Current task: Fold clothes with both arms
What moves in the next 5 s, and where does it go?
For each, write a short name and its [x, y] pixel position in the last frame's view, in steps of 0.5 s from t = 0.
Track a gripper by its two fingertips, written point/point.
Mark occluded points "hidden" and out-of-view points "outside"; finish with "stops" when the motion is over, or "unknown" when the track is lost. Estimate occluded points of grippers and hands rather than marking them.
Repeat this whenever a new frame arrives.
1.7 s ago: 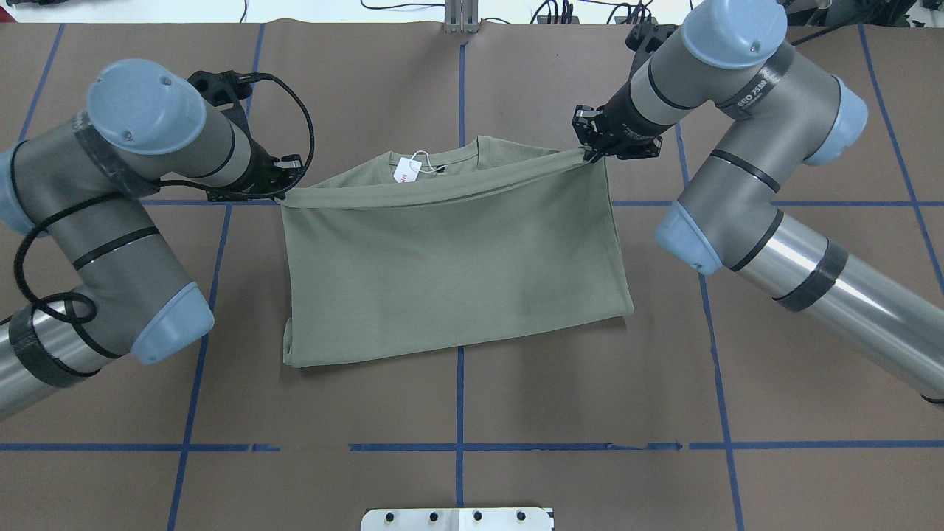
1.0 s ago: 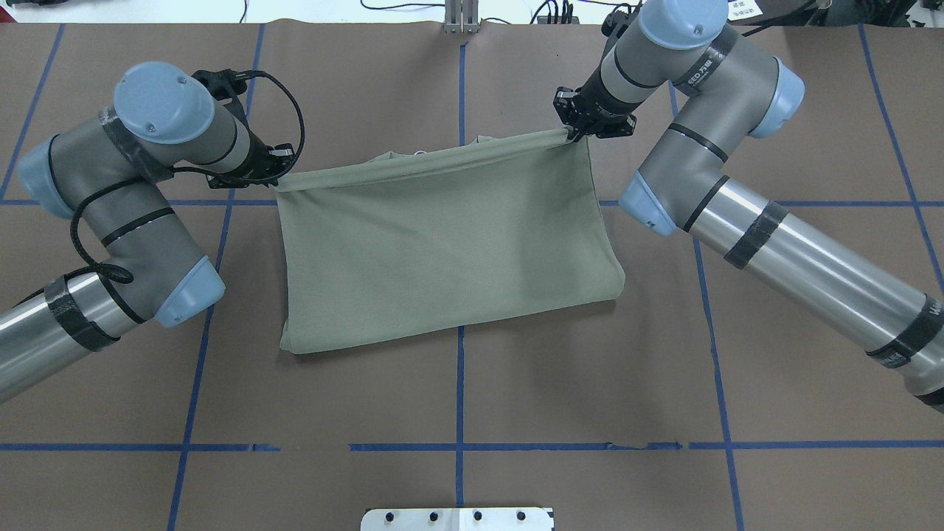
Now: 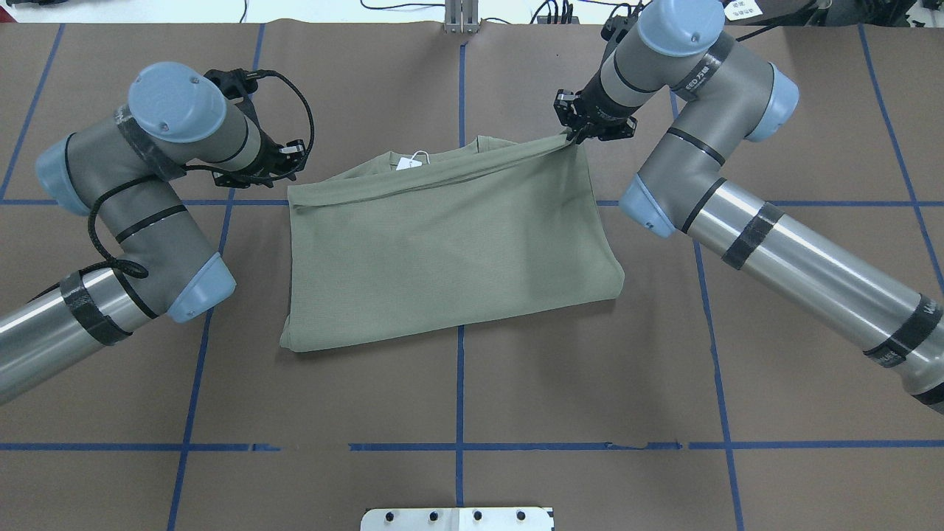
olive green T-shirt: [451, 243] [451, 243] [451, 243] [451, 243] [451, 243] [460, 249] [484, 269] [519, 306] [550, 347] [569, 372] [569, 372]
robot's left gripper: [272, 181]/[292, 176] [254, 180]/[306, 164] [255, 176]/[309, 158] [253, 177]/[308, 159] [252, 178]/[307, 159] [255, 176]/[310, 158] [254, 175]/[309, 157] [251, 173]/[307, 154] [261, 186]/[317, 168] [321, 289]/[376, 270] [364, 383]/[418, 360]
robot's right gripper: [571, 137]/[578, 140] [559, 152]/[603, 167] [576, 220]/[624, 232] [580, 262]/[628, 272] [582, 274]/[614, 280] [600, 280]/[603, 280] [639, 349]/[641, 349] [674, 496]/[677, 496] [658, 525]/[698, 529] [643, 394]/[700, 412] [632, 321]/[686, 344]

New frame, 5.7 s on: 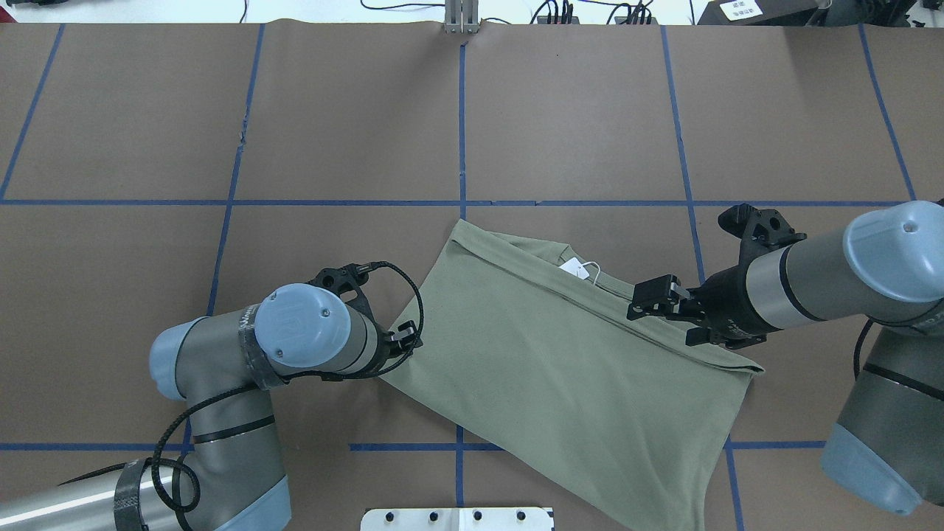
olive green T-shirt: [569, 372] [551, 360] [532, 349] [508, 312] [492, 274] [490, 259] [490, 251] stops
robot's left gripper: [366, 366]/[410, 348] [384, 355]/[394, 351] [367, 297]/[373, 294] [371, 206]/[377, 204] [399, 133]/[404, 132] [416, 108]/[422, 107] [374, 89]/[419, 80] [308, 96]/[362, 92] [248, 126]/[309, 124] [245, 131]/[307, 130] [245, 133]/[306, 132]
robot's right gripper: [630, 313]/[683, 337] [631, 310]/[685, 334] [635, 304]/[688, 328] [638, 300]/[691, 324] [639, 296]/[691, 321] [635, 291]/[688, 316] [617, 274]/[671, 295] [575, 255]/[633, 258] [558, 248]/[612, 242] [543, 245]/[594, 237] [539, 253]/[589, 243]

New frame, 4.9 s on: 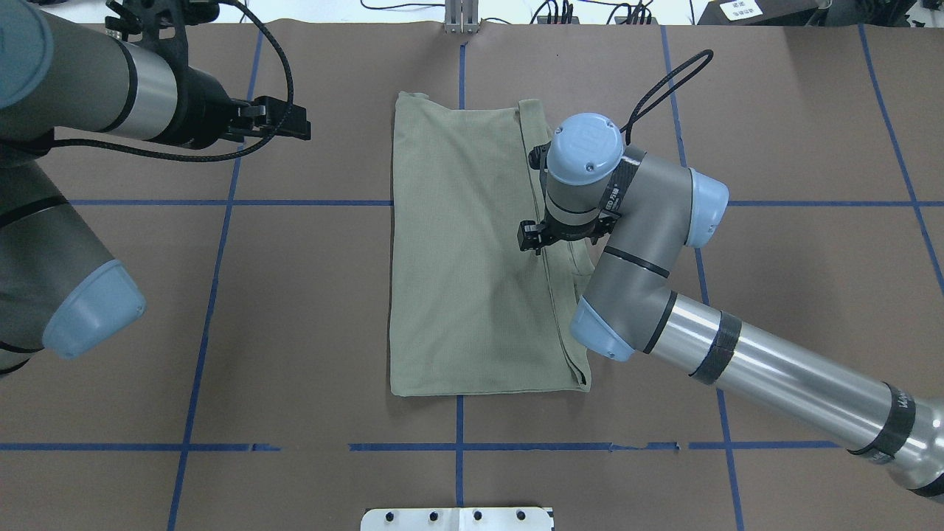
robot's right gripper: [539, 251]/[589, 241] [541, 257]/[590, 246] [546, 257]/[596, 246] [548, 251]/[598, 241] [551, 249]/[602, 240] [556, 248]/[606, 239] [576, 246]/[627, 236] [602, 247]/[653, 235] [578, 229]/[629, 217] [552, 212]/[602, 197] [563, 203]/[610, 187]

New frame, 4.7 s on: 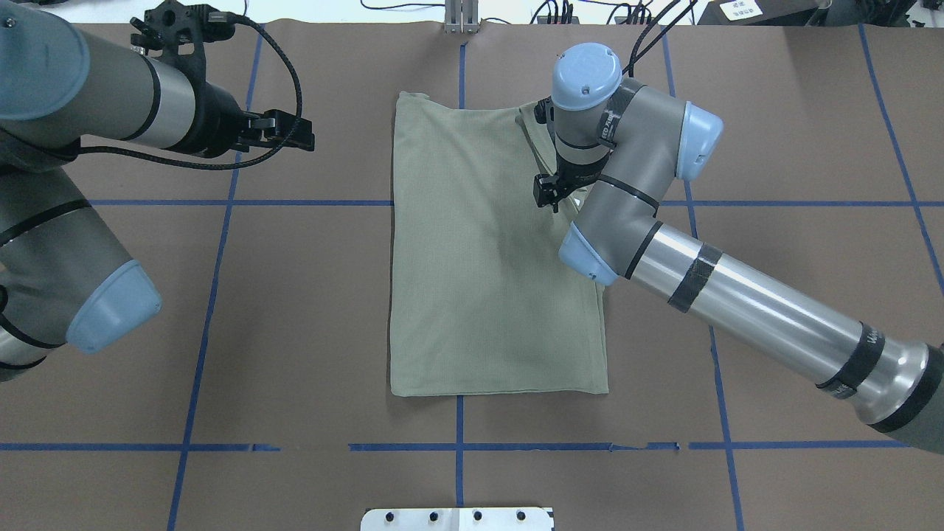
robot's left gripper: [251, 143]/[310, 143] [251, 143]/[311, 143] [253, 142]/[312, 142] [255, 141]/[315, 140] [257, 141]/[316, 140] [260, 147]/[320, 145] [311, 237]/[368, 225] [364, 332]/[417, 308] [380, 371]/[430, 343] [385, 384]/[432, 358] [393, 382]/[427, 363]
robot's right gripper: [556, 208]/[604, 192] [565, 196]/[612, 180] [558, 179]/[604, 164] [565, 162]/[611, 147] [577, 145]/[624, 130] [562, 132]/[610, 118] [578, 166]/[631, 154] [605, 219]/[663, 213] [600, 233]/[658, 230] stops

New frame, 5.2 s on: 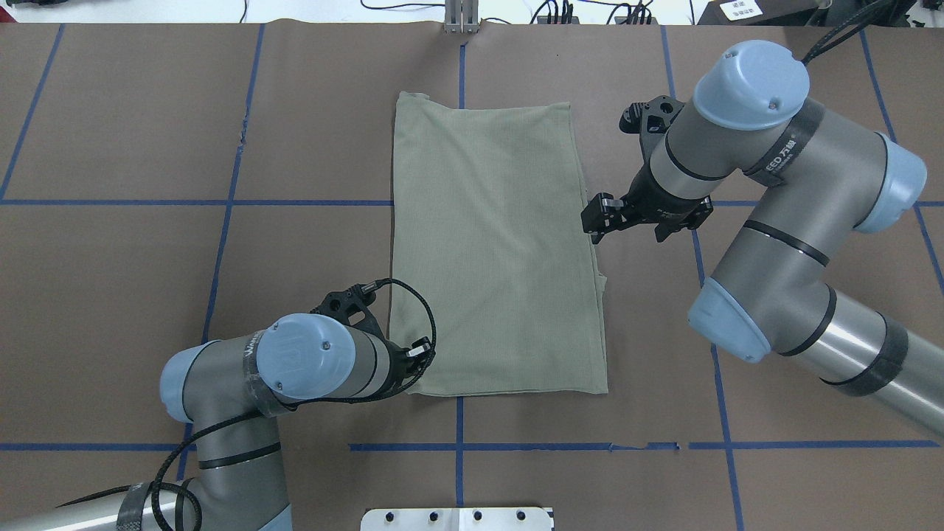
olive green T-shirt: [494, 251] [494, 252] [494, 253] [494, 254] [494, 256] [494, 257] [493, 257] [492, 258] [490, 262] [487, 270] [473, 318]
robot's left gripper: [400, 379]/[422, 366] [413, 375]/[416, 373] [416, 376]/[419, 374] [417, 376]/[420, 374] [420, 381]/[424, 379] [421, 383]/[425, 381] [422, 383]/[425, 381] [422, 383]/[426, 381] [422, 383]/[426, 381] [415, 393]/[419, 391] [388, 450]/[393, 448]
robot's right gripper: [595, 238]/[654, 236] [579, 255]/[639, 257] [526, 302]/[584, 320] [544, 332]/[595, 363] [562, 356]/[611, 386] [560, 362]/[609, 392] [563, 370]/[596, 390] [562, 371]/[586, 386] [565, 365]/[569, 368] [556, 372]/[561, 374] [560, 415]/[565, 418]

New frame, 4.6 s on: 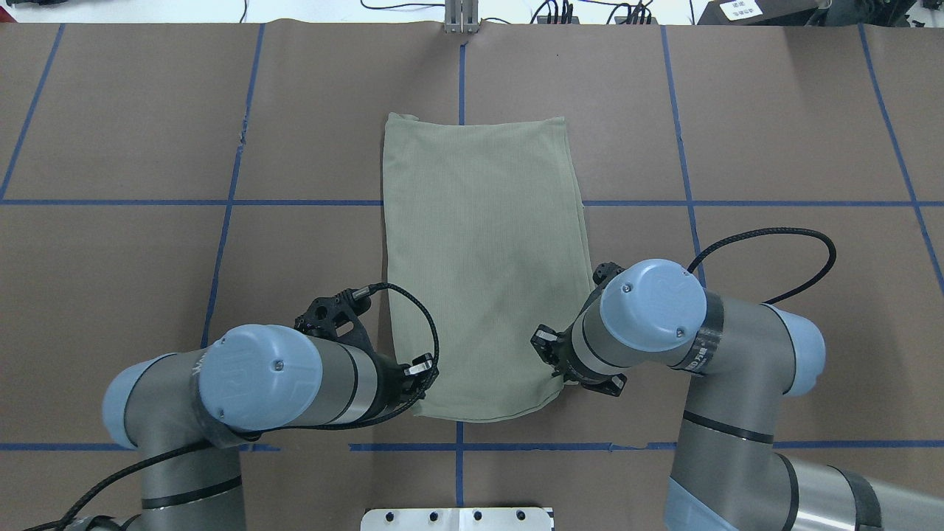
olive green T-shirt: [487, 271] [470, 328] [470, 306] [472, 281] [471, 268] [469, 261] stops
robot's left gripper: [412, 400]/[416, 398] [385, 458]/[390, 456] [397, 401]/[401, 399] [398, 279]/[402, 276] [394, 219]/[397, 217] [340, 165]/[374, 150] [288, 146]/[339, 130] [228, 126]/[282, 117] [203, 117]/[258, 110] [192, 124]/[247, 116] [192, 124]/[246, 116]
robot's right gripper: [555, 376]/[559, 379] [561, 420]/[567, 423] [550, 369]/[555, 372] [546, 282]/[550, 285] [536, 228]/[540, 232] [535, 180]/[561, 201] [525, 153]/[569, 186] [474, 224]/[526, 246] [444, 264]/[498, 271] [441, 230]/[492, 235] [453, 172]/[503, 177]

